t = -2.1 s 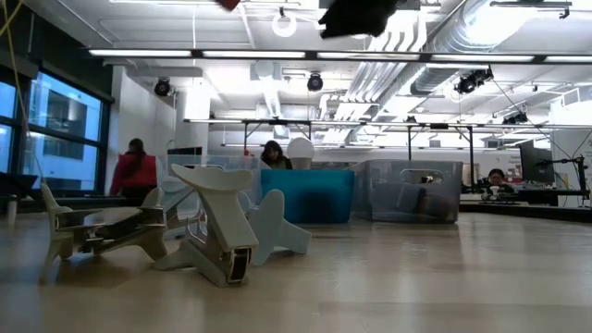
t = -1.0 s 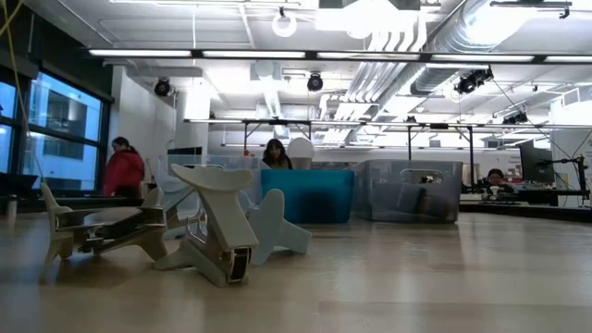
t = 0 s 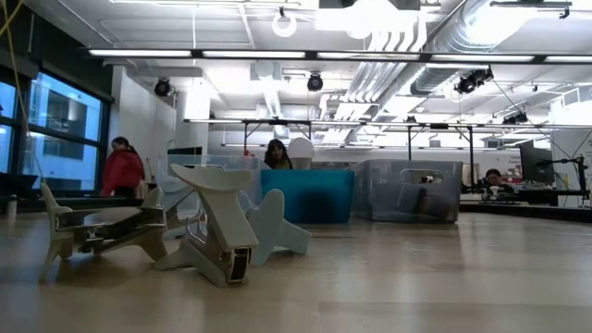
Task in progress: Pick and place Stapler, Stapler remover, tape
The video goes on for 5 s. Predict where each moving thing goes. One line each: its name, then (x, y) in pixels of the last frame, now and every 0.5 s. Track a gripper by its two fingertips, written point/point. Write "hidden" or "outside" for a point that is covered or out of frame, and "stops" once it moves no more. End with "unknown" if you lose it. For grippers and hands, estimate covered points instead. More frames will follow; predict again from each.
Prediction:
red tape roll: hidden hidden hidden hidden hidden hidden hidden hidden hidden (295, 15) (318, 71)
robot's right gripper: outside outside outside outside outside outside outside outside outside outside (306, 65)/(308, 68)

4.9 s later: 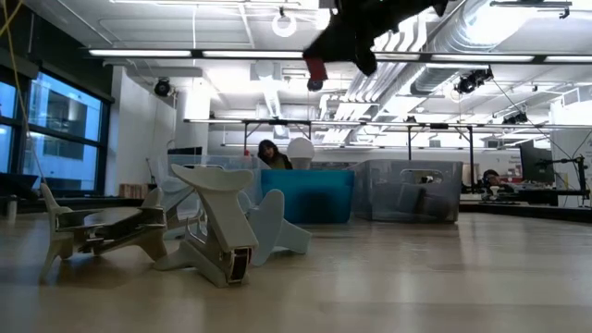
red tape roll: (315, 67) (327, 90) (322, 133) (320, 168) (316, 174) hidden hidden hidden hidden hidden hidden
robot's right gripper: (302, 56)/(303, 58) (313, 85)/(315, 87) (311, 133)/(313, 135) (310, 176)/(312, 176) (309, 179)/(312, 180) (314, 185)/(316, 185) (311, 186)/(313, 186) (313, 187)/(315, 187) (316, 197)/(318, 197) (312, 197)/(314, 197) (309, 197)/(314, 197)

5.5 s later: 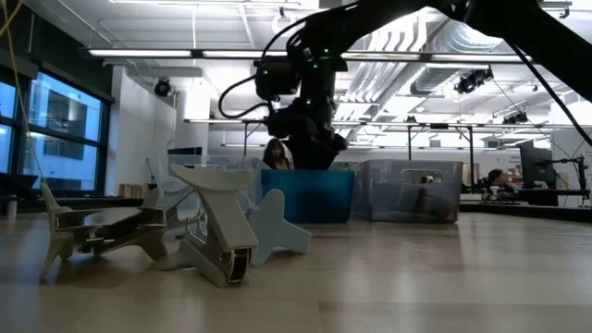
robot's left gripper: outside outside outside (189, 7)/outside (164, 41)/(169, 29) (116, 97)/(121, 81) (79, 125)/(82, 105) (16, 132)/(16, 109) outside outside outside
robot's right gripper: (303, 188)/(313, 189) (301, 167)/(312, 170) (298, 133)/(309, 138) (306, 121)/(315, 126) (303, 101)/(309, 106) (303, 91)/(309, 96) (320, 44)/(323, 51) (332, 51)/(335, 58) (351, 25)/(352, 37) (366, 10)/(366, 32) (375, 19)/(373, 39)

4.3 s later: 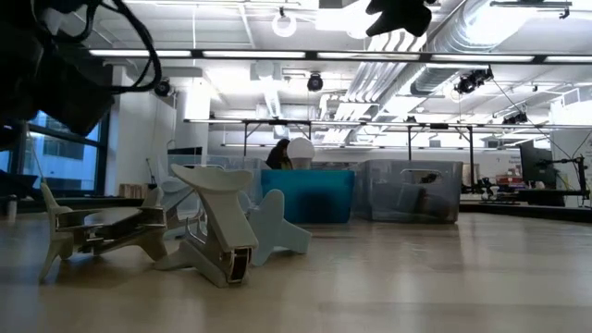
green tape roll: hidden hidden hidden (23, 170) (198, 80) hidden hidden hidden hidden hidden hidden
robot's left gripper: outside outside outside outside (199, 97)/(201, 96) outside outside outside outside outside outside
robot's right gripper: (364, 16)/(365, 34) (374, 18)/(372, 39) (375, 20)/(373, 39) (375, 20)/(372, 39) (373, 18)/(370, 37) outside outside outside outside outside outside

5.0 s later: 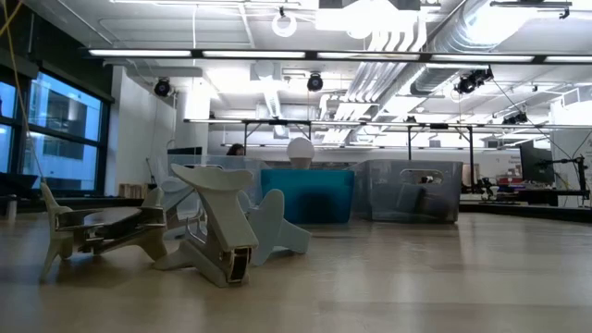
green tape roll: hidden hidden hidden hidden (324, 26) (315, 62) (298, 111) (278, 137) (265, 147) (278, 138) (290, 148)
robot's right gripper: outside outside outside outside outside (303, 64)/(305, 66) (288, 111)/(290, 113) (265, 134)/(267, 136) (251, 141)/(253, 143) (266, 124)/(268, 127) (279, 136)/(280, 139)

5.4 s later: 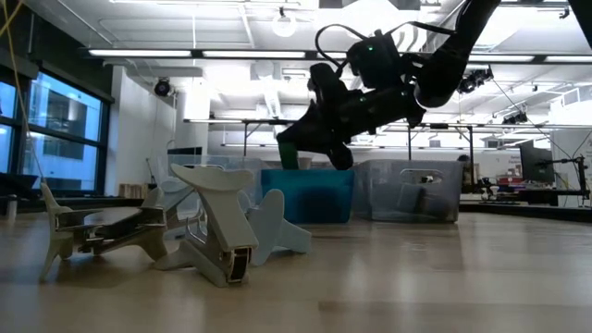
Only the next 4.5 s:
green tape roll: (289, 154) (291, 162) (294, 165) (292, 160) (288, 156) (284, 162) (280, 168) hidden hidden hidden
robot's right gripper: (277, 146)/(278, 149) (280, 155)/(281, 158) (279, 155)/(282, 160) (273, 138)/(278, 152) (271, 133)/(278, 150) (270, 129)/(278, 152) (269, 145)/(280, 160) (289, 139)/(302, 150) (299, 108)/(309, 126) (312, 94)/(317, 114)

